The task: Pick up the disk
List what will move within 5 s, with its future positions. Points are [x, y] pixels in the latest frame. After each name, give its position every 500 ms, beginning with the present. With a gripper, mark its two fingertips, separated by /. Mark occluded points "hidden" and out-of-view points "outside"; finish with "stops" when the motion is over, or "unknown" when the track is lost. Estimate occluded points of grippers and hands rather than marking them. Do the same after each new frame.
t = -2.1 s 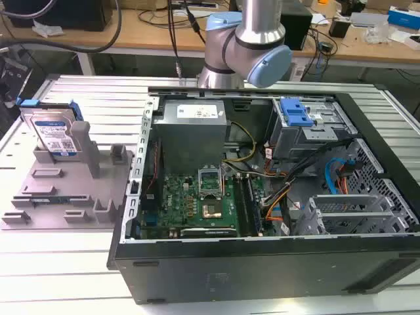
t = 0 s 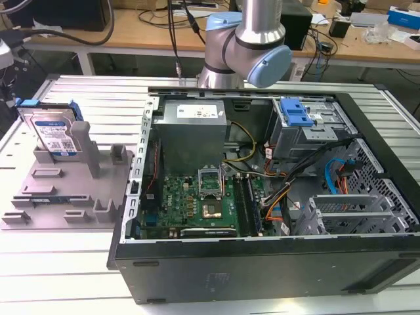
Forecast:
robot gripper: [5, 125]/[18, 116] [8, 124]/[19, 115] [10, 123]/[20, 115] [16, 122]/[23, 112] [22, 120]/[26, 108] stops

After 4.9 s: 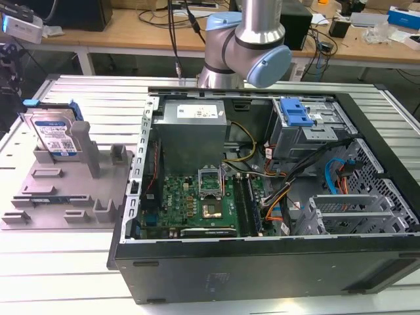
robot gripper: [21, 121]/[28, 105] [19, 120]/[30, 103] [14, 118]/[33, 98] [19, 112]/[38, 94] [23, 105]/[41, 87] [22, 104]/[39, 87] [21, 106]/[37, 90] [22, 107]/[37, 92] [23, 109]/[37, 94] [24, 111]/[38, 96] [25, 112]/[39, 97]

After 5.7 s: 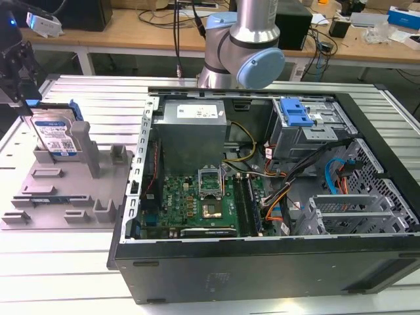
robot gripper: [27, 115]/[39, 100] [28, 117]/[40, 102] [29, 119]/[40, 104] [30, 122]/[40, 107] [31, 124]/[40, 109] [31, 125]/[40, 110] [32, 125]/[39, 112] [34, 125]/[38, 116] stops

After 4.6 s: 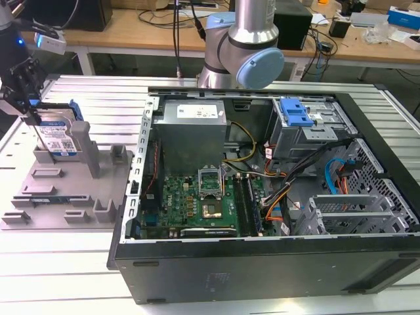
hard disk in blue caddy: [56, 132] [56, 132] [56, 132] [56, 133] [56, 133] [56, 132] [54, 130] [51, 122] [47, 111] [42, 99] [37, 86]
robot gripper: [34, 125]/[38, 116] [34, 125]/[38, 116] [34, 125]/[38, 116] [34, 125]/[38, 117] [34, 126]/[38, 117] [33, 125]/[37, 116] [32, 122]/[36, 114] [28, 114]/[32, 105] [22, 102]/[26, 93] [16, 89]/[20, 81] [9, 74]/[13, 66]

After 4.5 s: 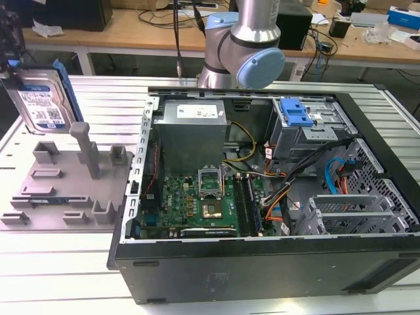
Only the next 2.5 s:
hard disk in blue caddy: [42, 99] [37, 86] [32, 73] [28, 63] [25, 55] [22, 47]
robot gripper: [16, 89]/[20, 81] [9, 74]/[13, 66] [3, 59]/[6, 51] outside outside outside

